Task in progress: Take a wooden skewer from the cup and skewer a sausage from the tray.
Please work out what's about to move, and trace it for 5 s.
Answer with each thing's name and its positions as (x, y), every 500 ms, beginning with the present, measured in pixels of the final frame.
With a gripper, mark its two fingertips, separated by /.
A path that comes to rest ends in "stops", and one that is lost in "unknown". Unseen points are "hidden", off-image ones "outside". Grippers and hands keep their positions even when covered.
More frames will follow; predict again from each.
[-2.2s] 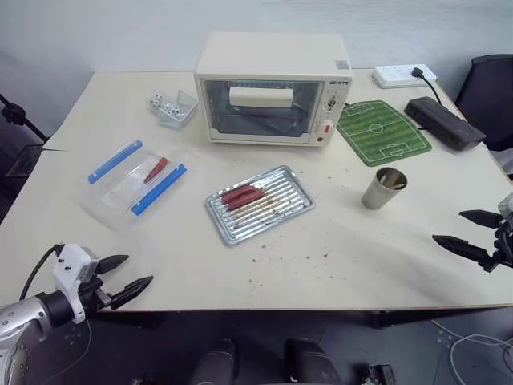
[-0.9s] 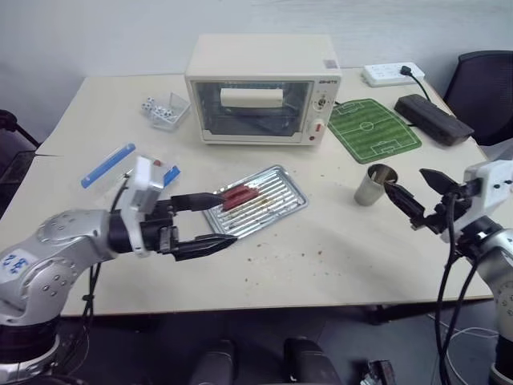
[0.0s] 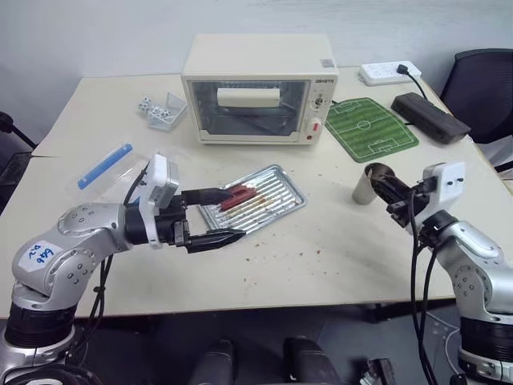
wooden skewer: (374, 188) (359, 180) (350, 166) (308, 152) (280, 148) (279, 149) (283, 140) (284, 137) (286, 133) (275, 129) (223, 134)
steel cup: (373, 184) (353, 180) (345, 179) (345, 179) (344, 179) (343, 178) (344, 178) (345, 177) (345, 177) (344, 177) (340, 176)
left gripper: (233, 194)/(246, 233) (237, 191)/(249, 229) (244, 185)/(258, 224) (253, 167)/(274, 206) (261, 152)/(284, 189) (265, 147)/(282, 175) (266, 148)/(276, 163) (265, 145)/(273, 153) (266, 143)/(275, 150) (256, 140)/(262, 146) (202, 147)/(207, 152)
right gripper: (371, 179)/(380, 176) (373, 169)/(377, 165) (371, 151)/(374, 147) (336, 130)/(339, 126) (312, 122)/(315, 118) (310, 123)/(314, 119) (316, 115)/(320, 111) (317, 113)/(320, 109) (317, 108)/(321, 104) (320, 112)/(322, 107) (308, 136)/(318, 125)

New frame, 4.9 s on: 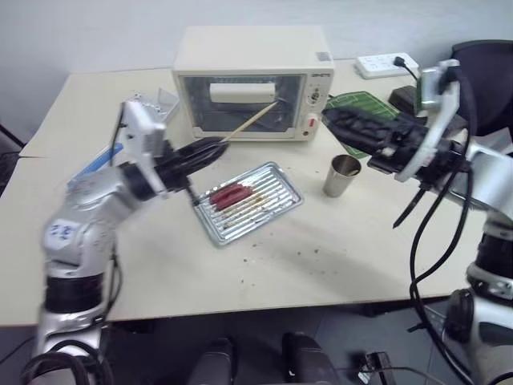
wooden skewer: (248, 124) (191, 160) (177, 184) (174, 185) (177, 182) (179, 181) (190, 184) (229, 203) (239, 223) (242, 222) (245, 222)
red sausage: (234, 197) (230, 198) (228, 199) (223, 201) (221, 203) (220, 203) (235, 204) (289, 220) (311, 232) (308, 226) (301, 225)
red sausage: (226, 192) (222, 193) (220, 193) (216, 193) (214, 193) (215, 193) (217, 189) (222, 188) (228, 188) stops
steel cup: (341, 176) (338, 175) (336, 174) (332, 173) (330, 172) (330, 172) (331, 173) (337, 174) (343, 176) stops
left gripper: (224, 139)/(229, 144) (172, 170)/(177, 175) (158, 193)/(163, 198) (157, 194)/(161, 198) (160, 192)/(164, 196) (162, 191)/(167, 195) (172, 192)/(177, 197) (207, 206)/(210, 212) (217, 221)/(218, 228) (219, 219)/(220, 227) (222, 220)/(223, 227)
right gripper: (322, 120)/(323, 111) (275, 171)/(289, 156) (244, 202)/(247, 185) (233, 210)/(234, 193) (231, 210)/(232, 197) (233, 208)/(234, 199) (247, 210)/(248, 201) (302, 226)/(303, 215) (326, 240)/(327, 227) (323, 235)/(324, 222) (316, 234)/(317, 221)

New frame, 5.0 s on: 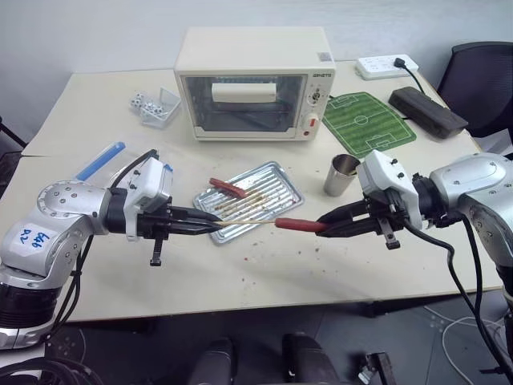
left gripper: (222, 220)/(223, 227) (218, 217)/(219, 225) (220, 215)/(220, 222) (218, 211)/(219, 218) (218, 213)/(219, 220) (216, 213)/(217, 220) (216, 213)/(217, 220) (220, 214)/(220, 221) (223, 215)/(223, 222) (223, 214)/(223, 221) (217, 211)/(217, 218)

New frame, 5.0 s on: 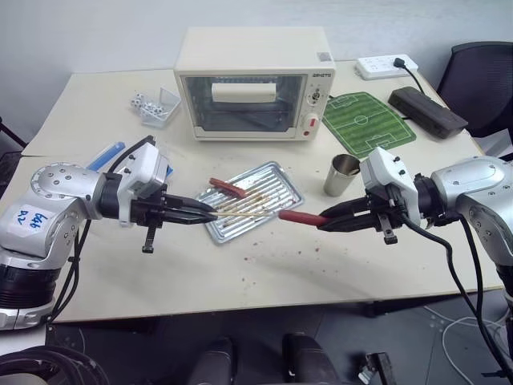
wooden skewer: (240, 214) (240, 214) (239, 216) (238, 215) (238, 215) (238, 215) (238, 213) (237, 209) (236, 206) (162, 174) (120, 175)
red sausage: (304, 218) (300, 222) (302, 222) (298, 219) (299, 220) (300, 221) (292, 217) (280, 210) (268, 203) (184, 164) (139, 163)
left gripper: (217, 211)/(217, 218) (217, 211)/(217, 218) (215, 212)/(215, 219) (215, 212)/(215, 219) (215, 212)/(215, 219) (215, 212)/(215, 219) (214, 210)/(214, 217) (212, 208)/(213, 215) (210, 206)/(213, 212) (140, 183)/(144, 188) (101, 177)/(111, 185)
right gripper: (317, 228)/(320, 214) (314, 231)/(316, 218) (316, 232)/(319, 218) (313, 229)/(316, 216) (313, 230)/(316, 217) (313, 232)/(316, 218) (311, 231)/(312, 211) (308, 232)/(308, 201) (304, 233)/(303, 191) (306, 189)/(314, 148) (299, 180)/(309, 137)

